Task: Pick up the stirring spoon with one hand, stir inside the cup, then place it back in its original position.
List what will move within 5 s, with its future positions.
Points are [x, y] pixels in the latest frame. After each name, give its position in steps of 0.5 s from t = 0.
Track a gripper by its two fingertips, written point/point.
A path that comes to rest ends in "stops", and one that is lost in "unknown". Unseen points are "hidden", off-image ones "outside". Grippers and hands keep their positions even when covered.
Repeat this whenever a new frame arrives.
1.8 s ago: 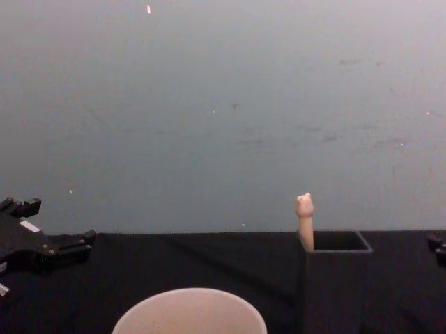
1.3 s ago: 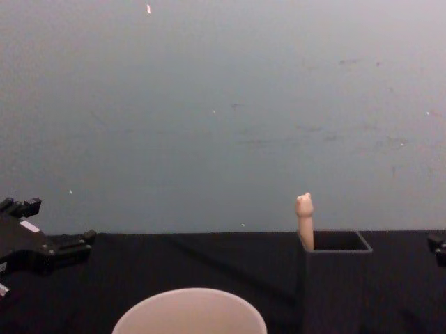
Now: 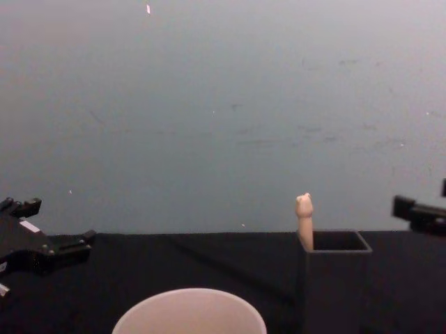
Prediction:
spoon with peach handle: [309, 268] [309, 268] [309, 268] [309, 268] [309, 268] [310, 268] [310, 268] [310, 267] [316, 251] [322, 227] [328, 188]
right gripper: [397, 206]/[445, 187] [325, 228]/[370, 210] [295, 225]/[341, 206] [275, 225]/[322, 206] [271, 230]/[318, 210] [273, 230]/[314, 213] [281, 227]/[309, 216] [288, 224]/[304, 218] [297, 206]/[310, 202] [306, 181]/[320, 177] [314, 140]/[328, 136]

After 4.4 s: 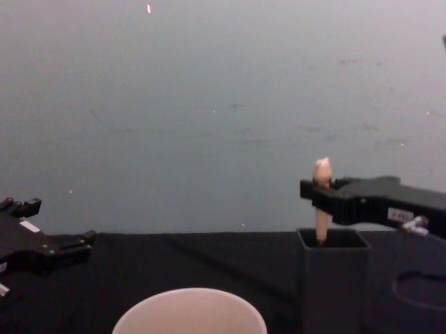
spoon with peach handle: [321, 235] [327, 196] [333, 157] [301, 153] [264, 166] [244, 207] [223, 249] [210, 278] [203, 297] [186, 296] [193, 287]
right gripper: [305, 189]/[318, 185] [312, 148]/[327, 144] [320, 106]/[335, 103] [289, 100]/[304, 96] [251, 110]/[266, 106] [227, 155]/[242, 149] [204, 199]/[218, 192] [190, 230]/[204, 222] [182, 251]/[196, 242] [164, 251]/[178, 242] [171, 241]/[185, 233]

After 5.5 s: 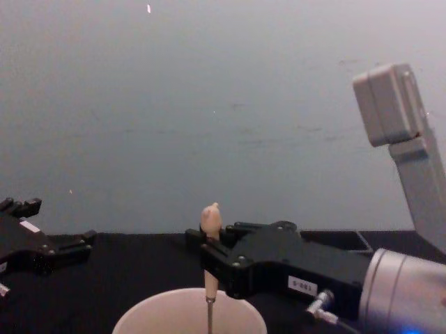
spoon with peach handle: [211, 287] [203, 298] [182, 292] [191, 280] [208, 282] [201, 293] [183, 298] [191, 288] [204, 288] [203, 300] [176, 312]
right gripper: [190, 241]/[204, 232] [183, 252]/[197, 243] [160, 244]/[174, 235] [169, 232]/[184, 224] [187, 234]/[201, 226] [179, 246]/[194, 236] [160, 251]/[175, 242] [169, 241]/[184, 232] [182, 241]/[197, 232] [181, 253]/[195, 243] [150, 264]/[166, 253]

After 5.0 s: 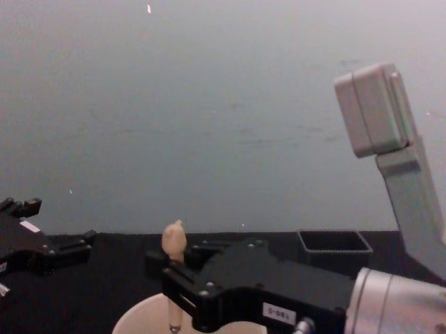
spoon with peach handle: [176, 312] [180, 294] [192, 286] [202, 257] [210, 213] [227, 173] [278, 150] [320, 150] [337, 168] [339, 186] [336, 212]
right gripper: [150, 264]/[166, 253] [157, 247]/[173, 238] [170, 239]/[185, 230] [180, 207]/[195, 199] [190, 161]/[205, 153] [208, 118]/[223, 110] [263, 96]/[278, 89] [307, 97]/[323, 91] [325, 116]/[341, 110] [327, 135]/[343, 130] [323, 162]/[338, 157]

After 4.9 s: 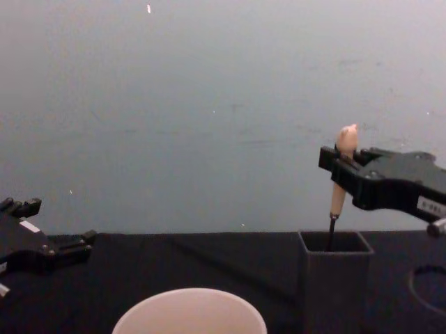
spoon with peach handle: [337, 207] [334, 229] [334, 239] [335, 247] [336, 257] [314, 277] stops
right gripper: [323, 158]/[339, 152] [320, 180]/[334, 175] [319, 191]/[334, 186] [317, 195]/[335, 188] [314, 196]/[337, 187] [300, 200]/[346, 184] [298, 198]/[354, 180] [339, 216]/[392, 196] [380, 234]/[431, 211] [396, 240]/[445, 216] [396, 238]/[445, 215]

